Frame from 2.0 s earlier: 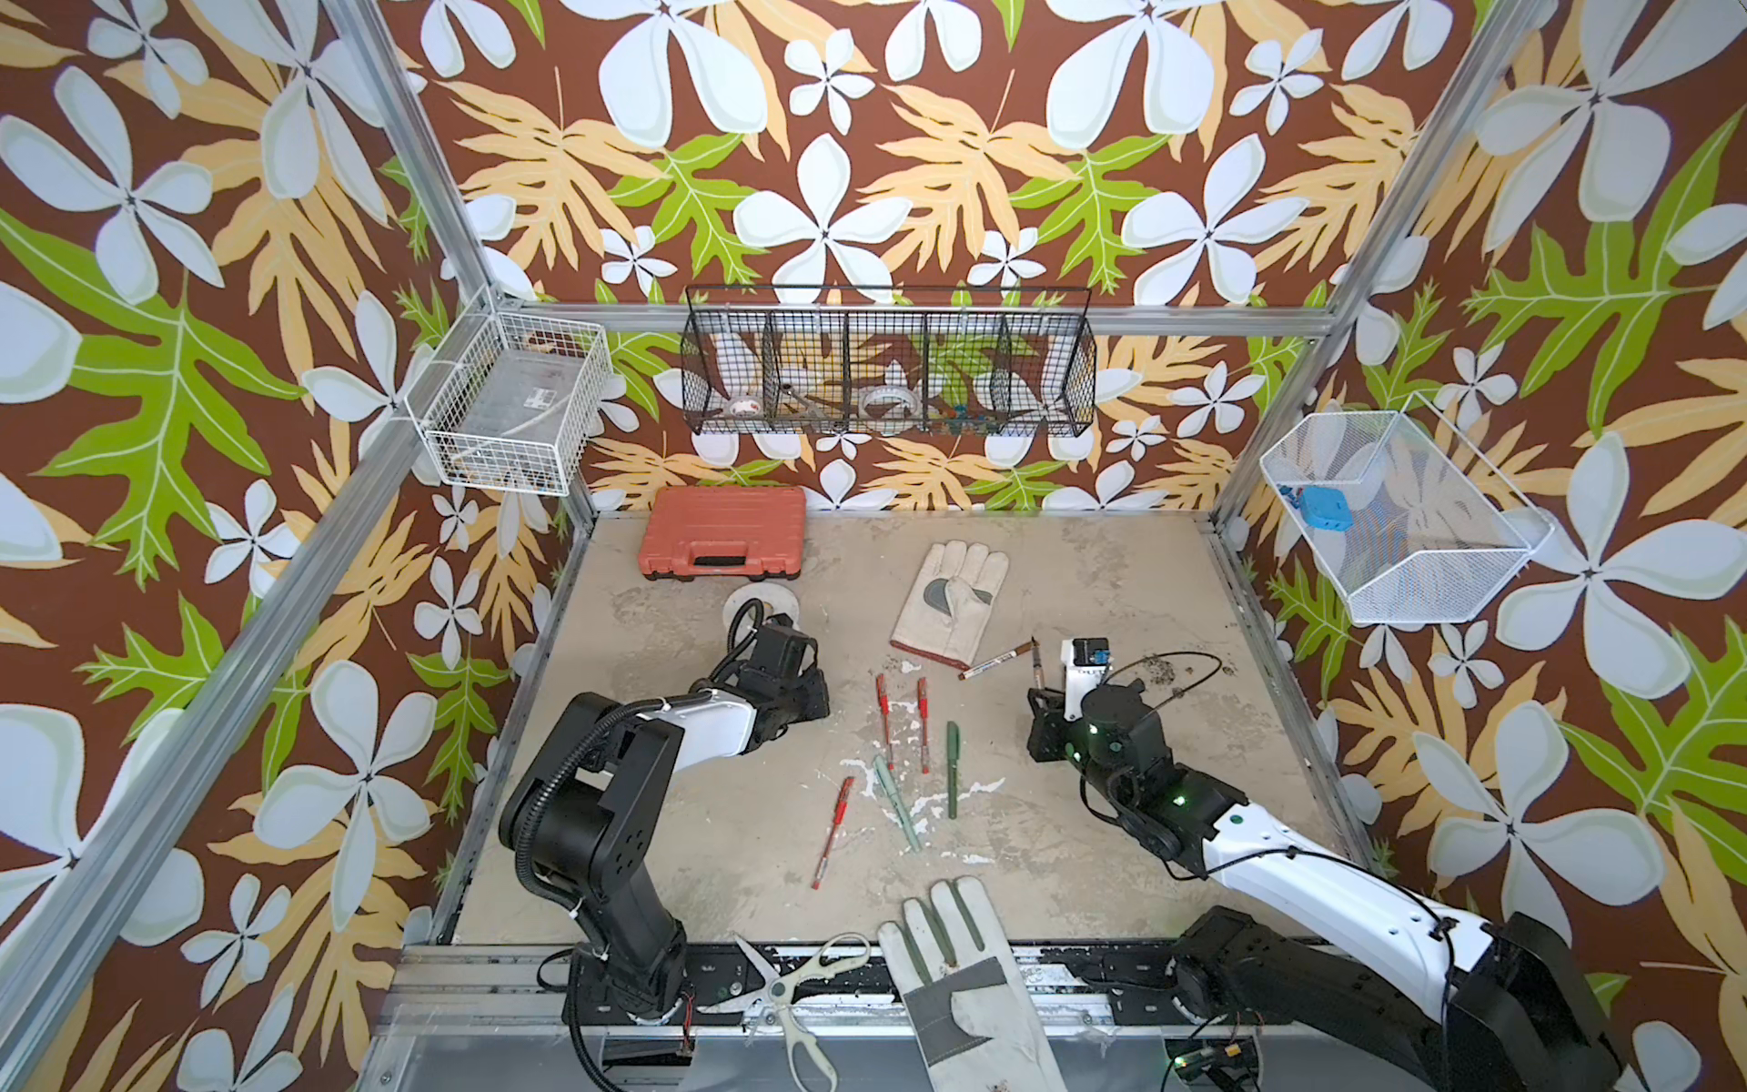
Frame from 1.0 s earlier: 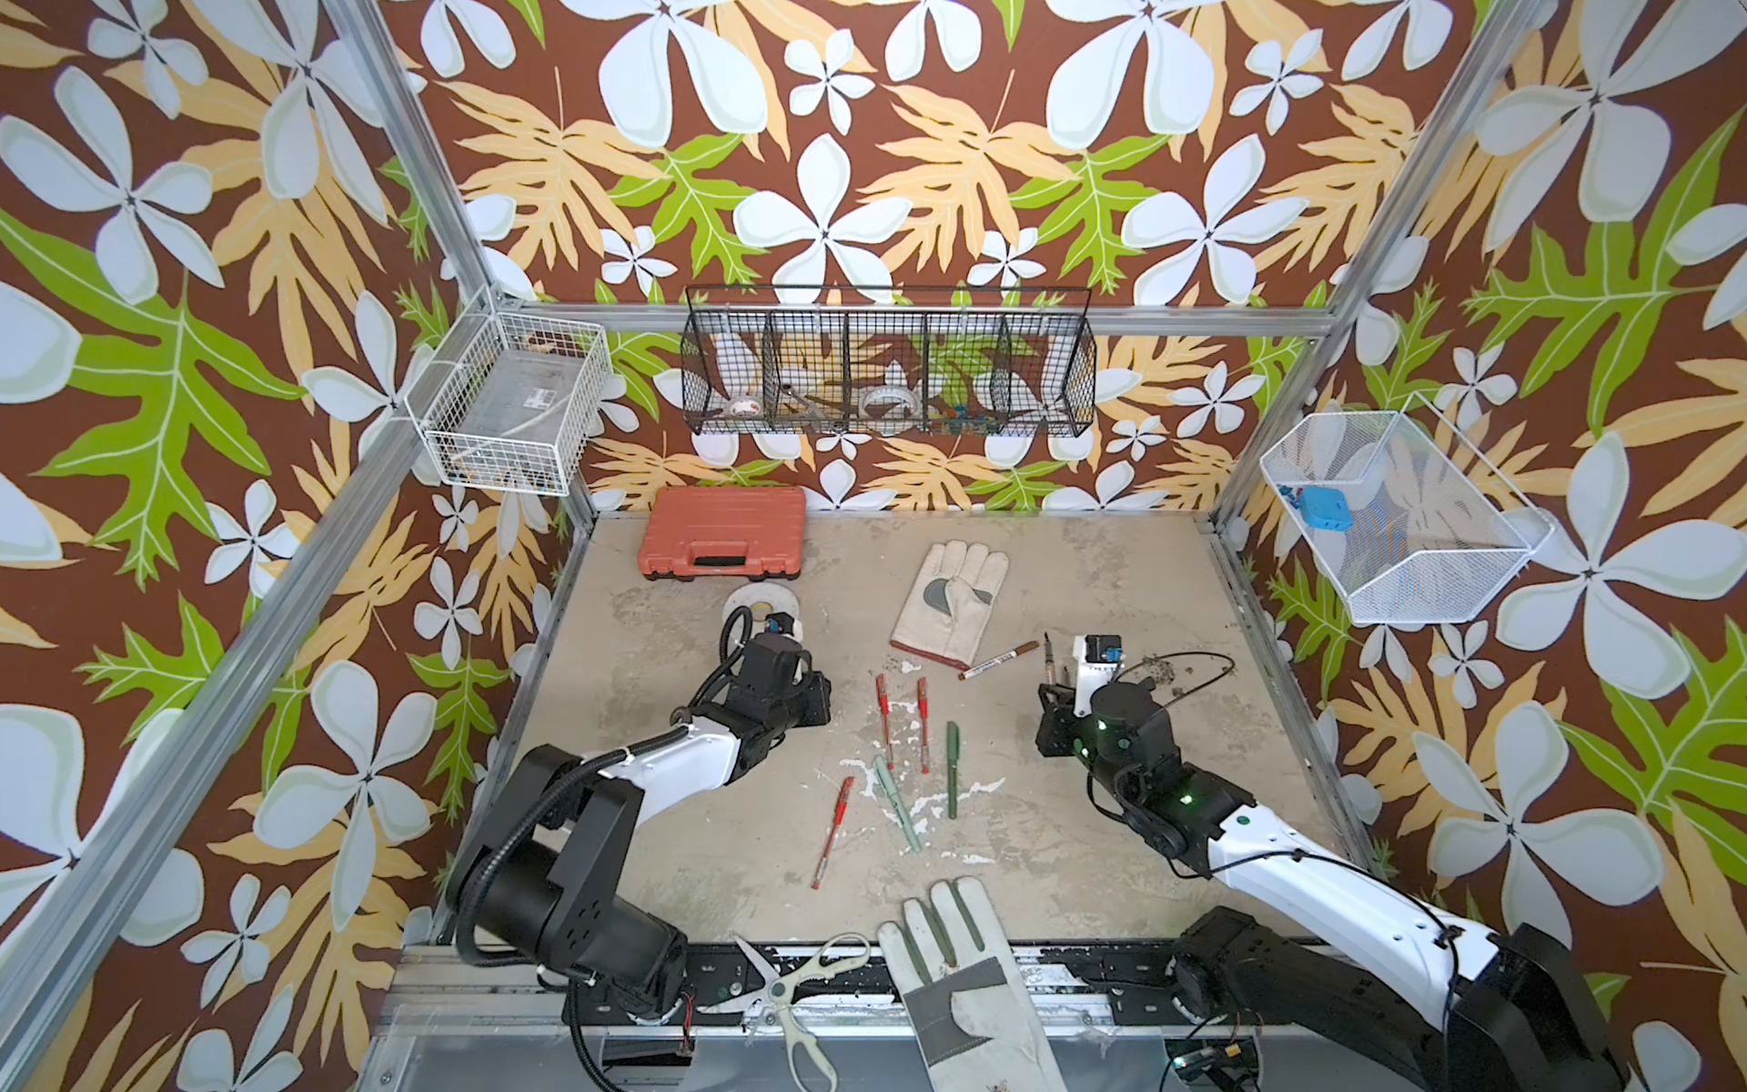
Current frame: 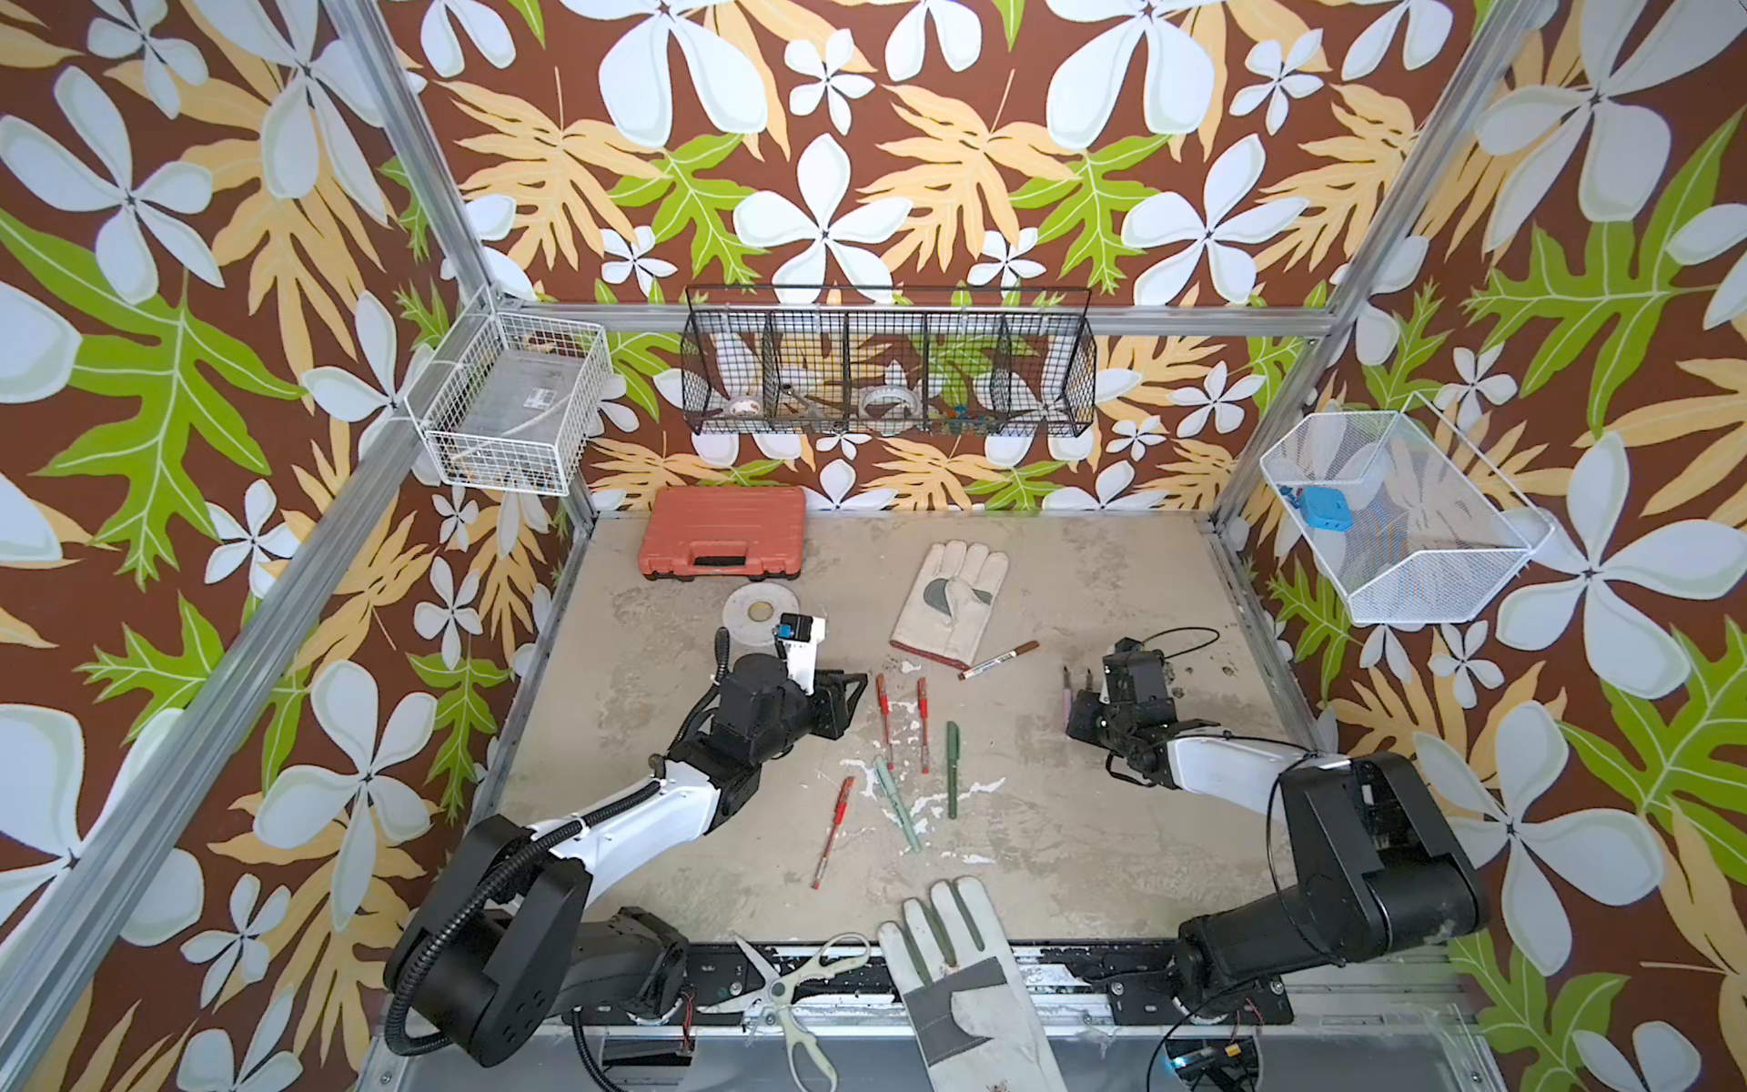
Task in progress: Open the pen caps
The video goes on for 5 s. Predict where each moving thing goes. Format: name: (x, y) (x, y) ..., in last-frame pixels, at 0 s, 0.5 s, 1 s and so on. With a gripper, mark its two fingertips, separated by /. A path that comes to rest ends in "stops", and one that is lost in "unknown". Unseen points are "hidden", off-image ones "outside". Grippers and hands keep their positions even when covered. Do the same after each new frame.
dark green pen: (953, 770) (953, 770) (953, 770) (953, 770) (953, 770) hidden hidden hidden hidden (965, 702) (965, 668)
dark green pen cap: (953, 743) (953, 743) (953, 743) (953, 743) (953, 743) hidden hidden hidden hidden (959, 675) (954, 643)
robot's left gripper: (845, 676)/(867, 680) (843, 674)/(865, 679) (843, 673)/(865, 678) (864, 680)/(885, 687) (866, 711)/(888, 711) (868, 750)/(890, 748) (875, 754)/(896, 752) (875, 753)/(896, 751) (876, 741)/(898, 740) (877, 730)/(900, 726) (897, 669)/(916, 666)
robot's right gripper: (1082, 711)/(1085, 713) (1076, 705)/(1088, 709) (1078, 696)/(1091, 700) (1042, 685)/(1063, 685) (969, 731)/(996, 725) (945, 775)/(971, 766) (946, 785)/(968, 777) (954, 786)/(968, 781) (959, 783)/(965, 781) (979, 737)/(982, 736) (961, 680)/(963, 679)

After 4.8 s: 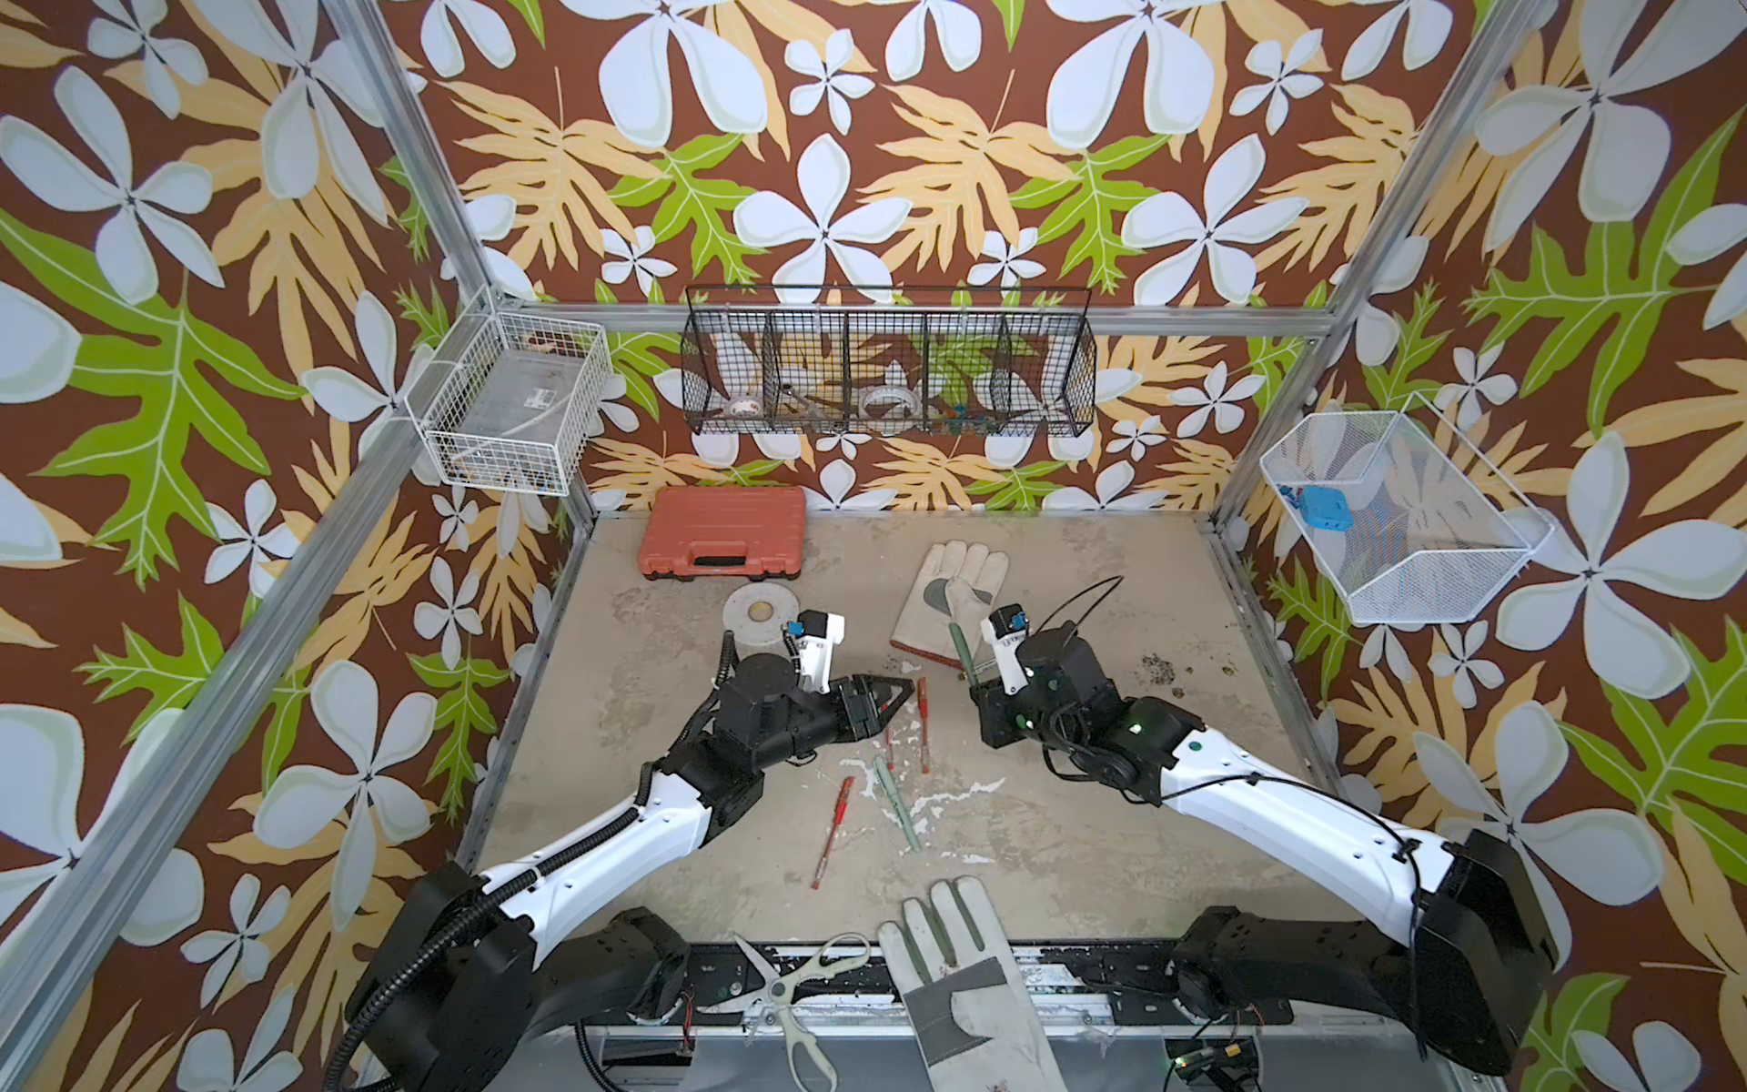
dark green pen: (972, 669) (955, 666) (947, 680) (928, 697) (916, 711) (913, 721) (910, 730) (909, 734) (910, 732) (917, 716) (916, 713)
dark green pen cap: (961, 644) (944, 642) (934, 652) (915, 671) (902, 686) (899, 696) (897, 706) (898, 710) (901, 707) (906, 692) (908, 687)
robot's left gripper: (892, 690)/(913, 687) (888, 653)/(904, 653) (894, 668)/(910, 674) (894, 676)/(908, 683) (898, 681)/(911, 687) (903, 684)/(907, 686) (907, 686)/(911, 689) (918, 698)/(921, 702) (921, 701)/(923, 705) (913, 691)/(923, 705) (912, 690)/(922, 703)
robot's right gripper: (972, 692)/(975, 691) (960, 693)/(962, 692) (950, 704)/(951, 702) (934, 723)/(935, 722) (917, 732)/(918, 730) (915, 735)/(916, 733) (906, 750)/(920, 723) (911, 759)/(915, 743) (912, 755)/(913, 753) (918, 735)/(920, 732) (922, 731)/(923, 729)

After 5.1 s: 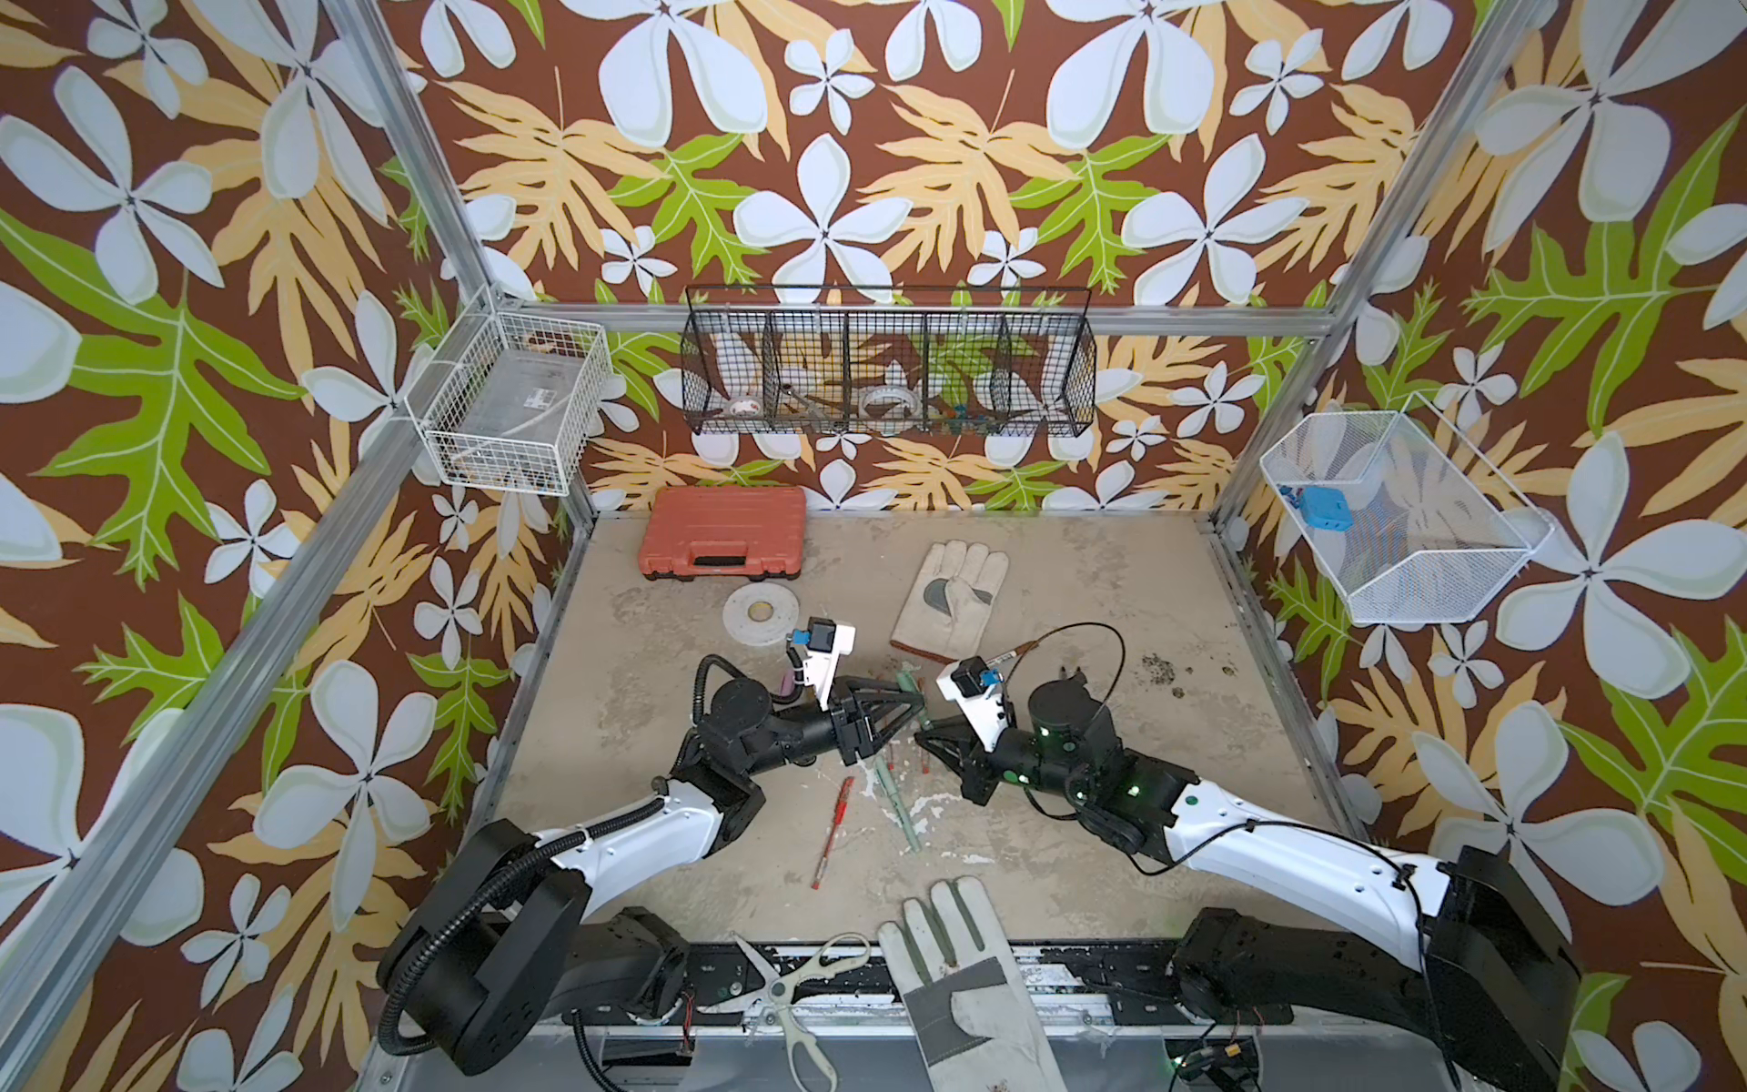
dark green pen: (914, 715) (912, 721) (912, 723) (909, 721) (884, 723) (879, 726) (877, 728) (873, 729) (872, 733) (880, 743) (887, 750)
dark green pen cap: (906, 688) (904, 693) (904, 696) (901, 696) (876, 699) (871, 702) (865, 702) (859, 702) (851, 699) (833, 683) (817, 670)
robot's left gripper: (912, 690)/(922, 702) (916, 692)/(921, 698) (920, 695)/(924, 699) (910, 693)/(914, 695) (883, 690)/(886, 691) (878, 691)/(882, 693) (870, 689)/(874, 690) (864, 689)/(867, 690) (859, 689)/(862, 691) (854, 690)/(857, 691) (824, 657)/(828, 658)
robot's right gripper: (917, 736)/(918, 734) (909, 747)/(911, 744) (910, 744)/(911, 741) (906, 741)/(908, 738) (887, 738)/(890, 735) (885, 745)/(886, 742) (875, 743)/(878, 740) (876, 743)/(878, 740) (871, 745)/(873, 742) (870, 744)/(873, 741) (890, 772)/(892, 769)

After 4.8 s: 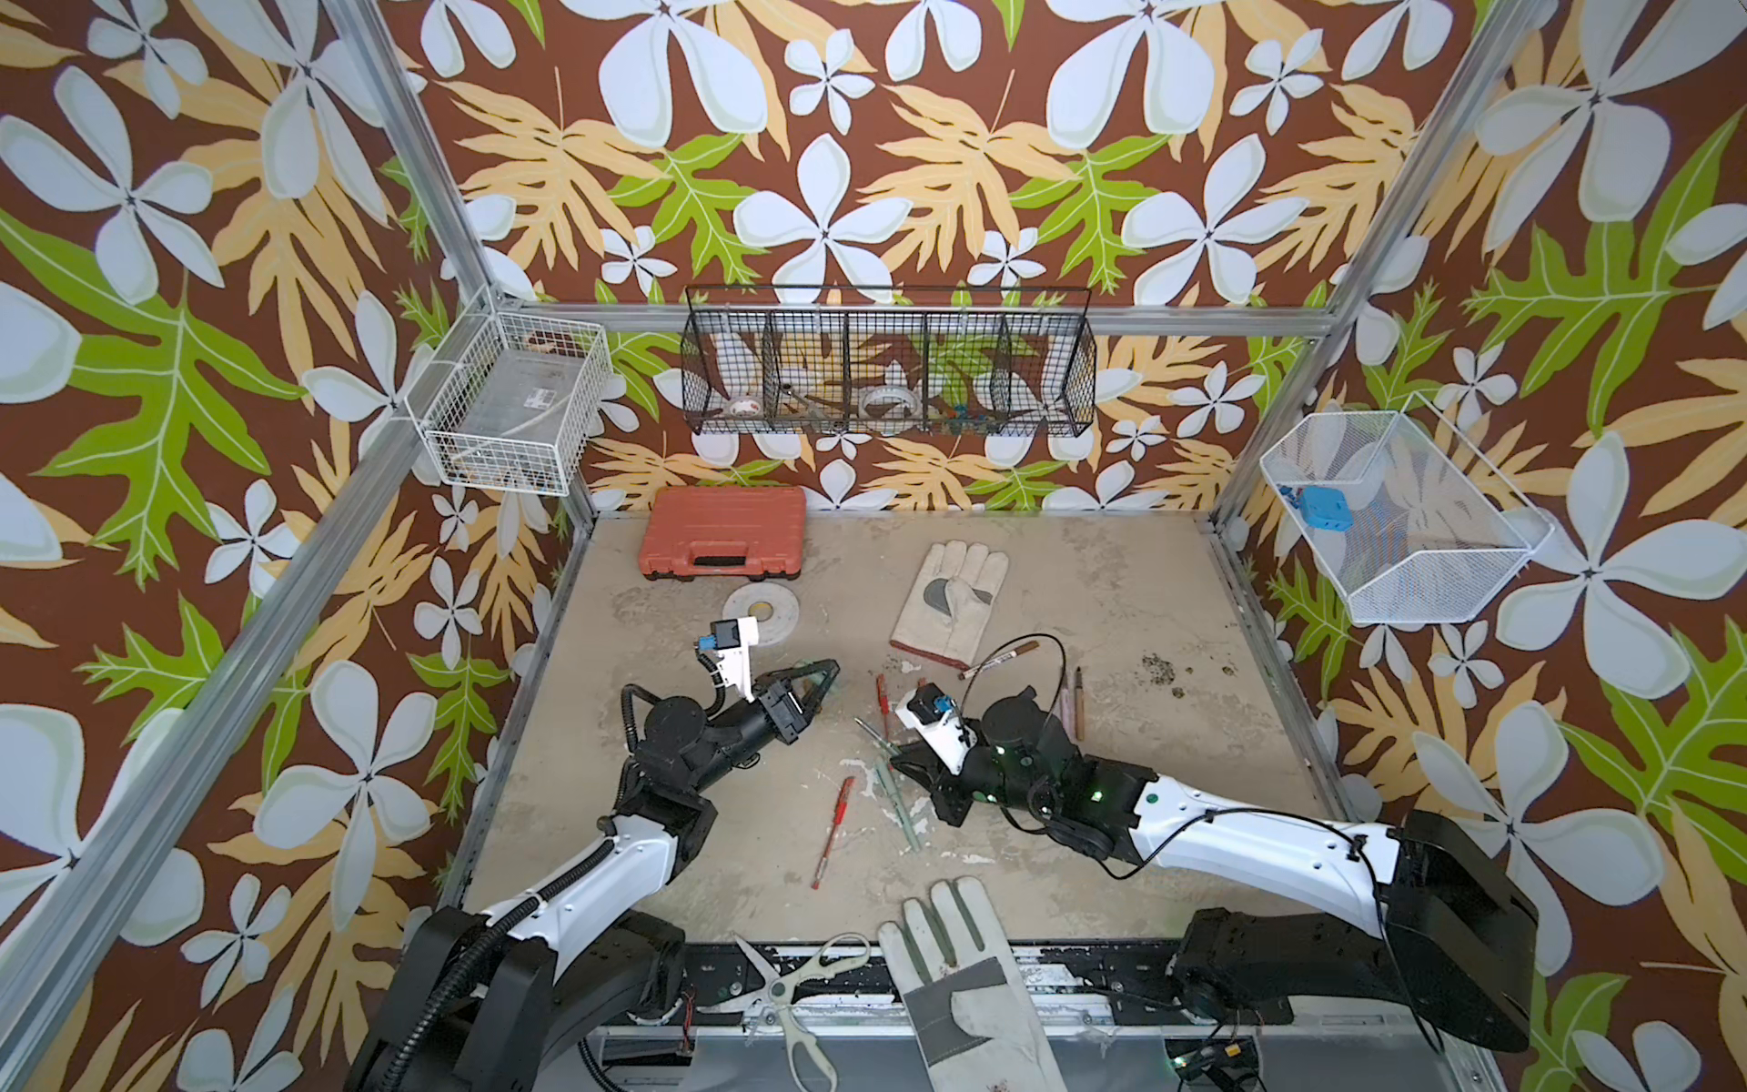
dark green pen: (884, 748) (890, 753) (972, 705) (1029, 680) (1053, 677) (1058, 677) (1062, 675) (1084, 680) (1112, 692) (1104, 701) (1095, 704)
robot's left gripper: (832, 665)/(836, 666) (822, 653)/(827, 653) (832, 654)/(839, 653) (836, 685)/(844, 684) (832, 699)/(841, 698) (829, 699)/(837, 698) (818, 690)/(836, 688) (814, 691)/(837, 689) (856, 679)/(877, 683) (867, 679)/(888, 684) (872, 677)/(892, 683)
robot's right gripper: (892, 762)/(893, 759) (900, 765)/(901, 762) (970, 702)/(973, 700) (1016, 687)/(1020, 687) (1045, 690)/(1048, 690) (1047, 689)/(1050, 689) (1054, 686)/(1057, 686) (1071, 686)/(1074, 686) (1110, 694)/(1113, 694) (1098, 706)/(1106, 708) (1093, 697)/(1107, 701)

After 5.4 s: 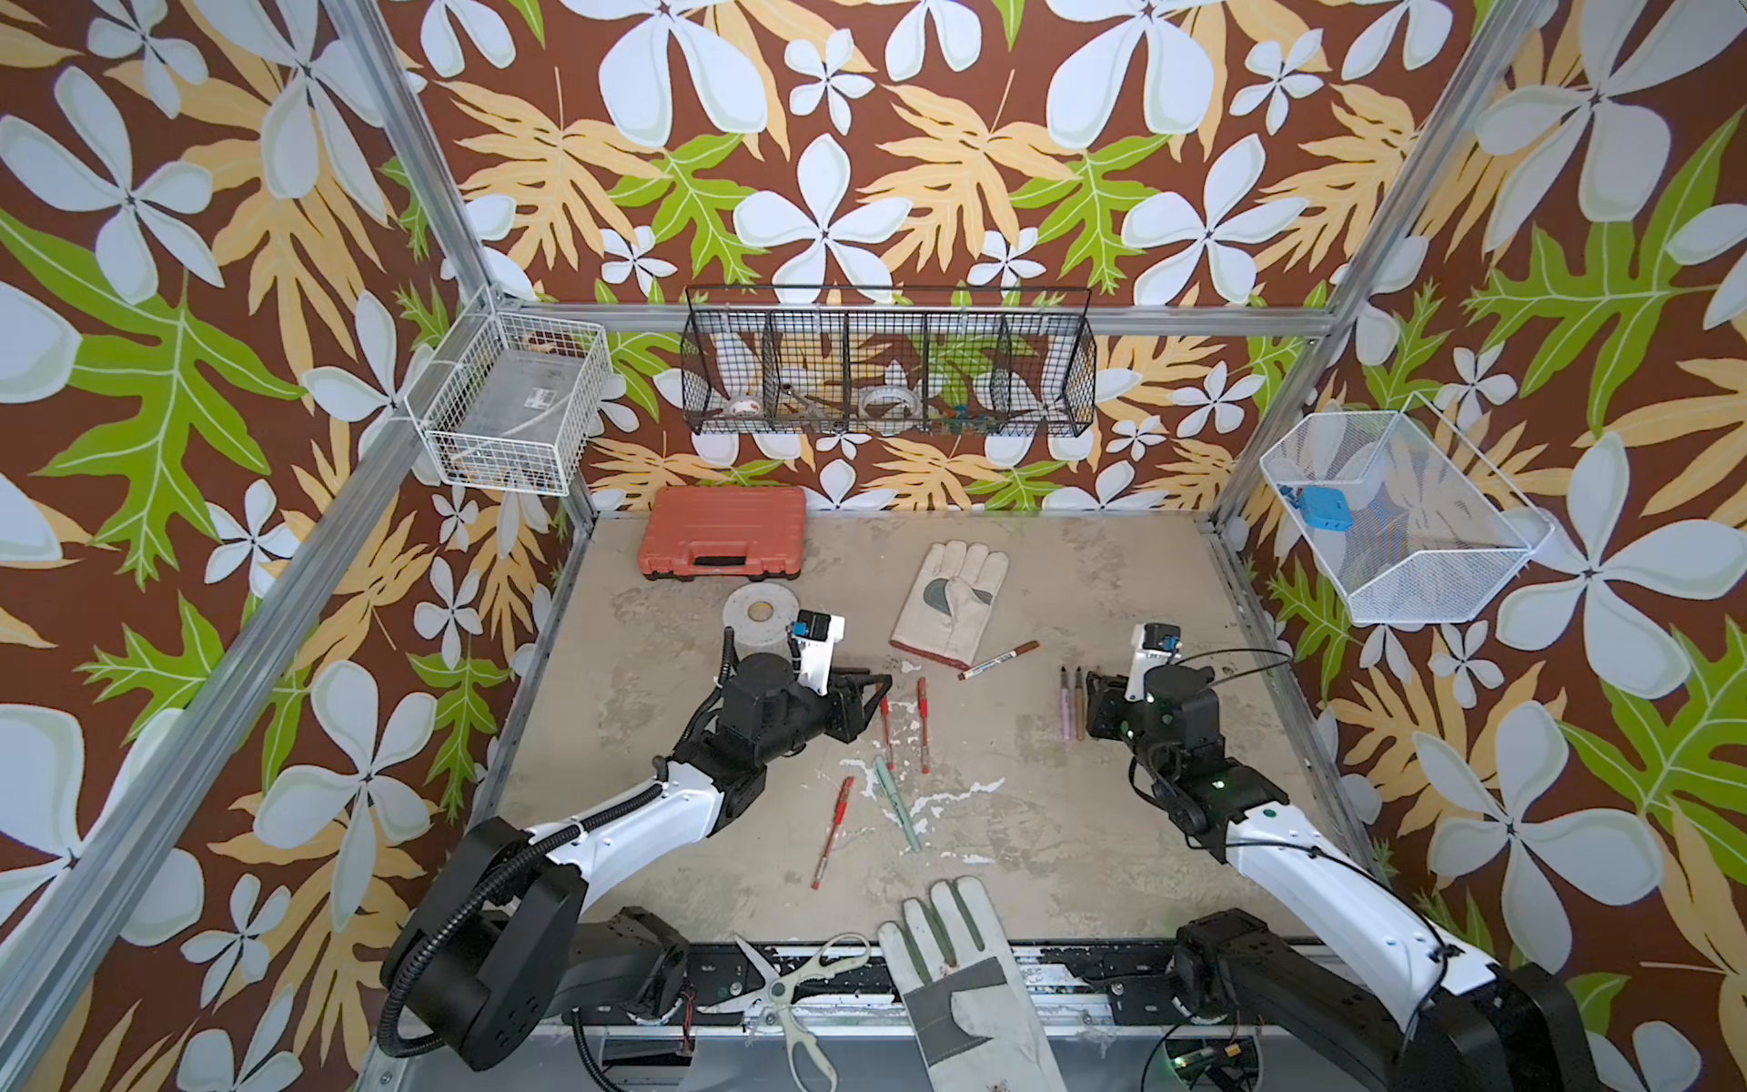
robot's left gripper: (871, 675)/(891, 682) (879, 683)/(901, 686) (866, 700)/(889, 704) stops
robot's right gripper: (1089, 675)/(1114, 679) (1015, 669)/(1041, 669) (1001, 656)/(1032, 664) (998, 647)/(1027, 658) (994, 648)/(1018, 657) (1004, 663)/(1014, 666) (993, 683)/(1007, 686) (995, 700)/(1002, 701) (991, 701)/(993, 701) (994, 699)/(995, 699) (997, 667)/(999, 667)

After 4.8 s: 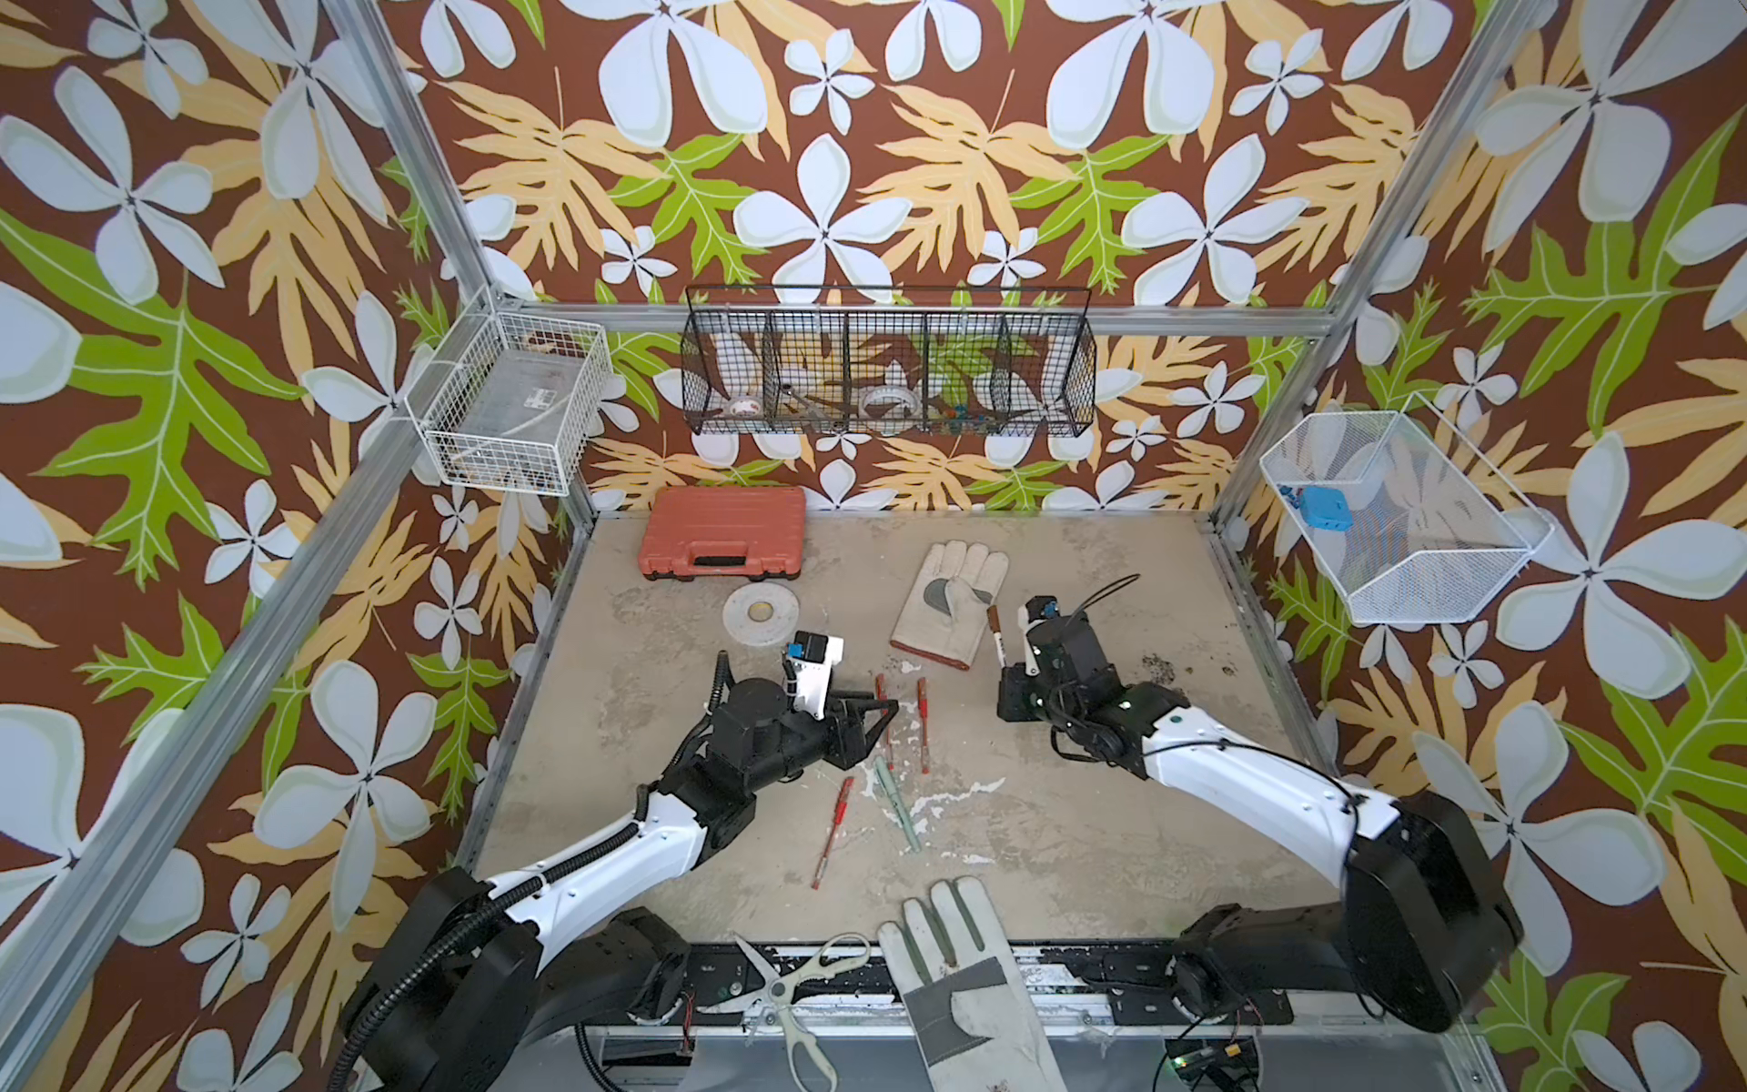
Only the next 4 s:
white pen with brown cap: (1002, 650) (973, 660) (937, 679) (915, 701) (894, 728) (892, 737) stops
robot's left gripper: (875, 699)/(898, 707) (848, 688)/(879, 697) (853, 691)/(875, 700) (866, 693)/(883, 705) (873, 696)/(882, 703) (877, 695)/(878, 696) (898, 712)/(900, 715) (912, 726)/(914, 730) (914, 728)/(916, 733)
robot's right gripper: (1005, 678)/(1006, 678) (982, 686)/(983, 685) (959, 717)/(959, 716) (940, 733)/(940, 732) (912, 760)/(913, 759) (910, 761)/(911, 760) (908, 770)/(918, 745) (904, 776)/(907, 765) (905, 772)/(906, 770)

